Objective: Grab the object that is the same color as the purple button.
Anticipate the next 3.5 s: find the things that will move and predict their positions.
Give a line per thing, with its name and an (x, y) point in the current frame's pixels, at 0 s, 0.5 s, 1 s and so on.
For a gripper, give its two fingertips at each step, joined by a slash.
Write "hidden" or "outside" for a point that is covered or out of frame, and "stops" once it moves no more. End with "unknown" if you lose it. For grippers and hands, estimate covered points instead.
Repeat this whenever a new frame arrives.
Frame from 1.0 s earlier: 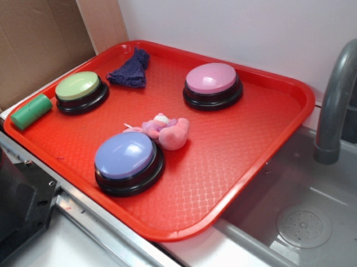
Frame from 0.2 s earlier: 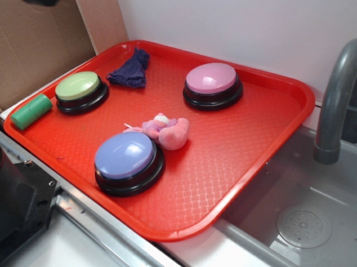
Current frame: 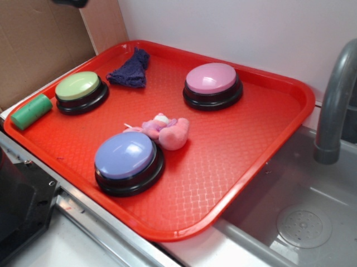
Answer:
dark purple cloth: (131, 71) (131, 71) (131, 71) (130, 71) (127, 72) (126, 69) (124, 53) (120, 43)
robot's right gripper: (38, 2)/(76, 8) (76, 23)/(115, 25) (96, 55)/(131, 53) (111, 66)/(144, 62) (120, 72)/(143, 67) (124, 73)/(141, 70) (125, 51)/(143, 51) (135, 38)/(153, 39)

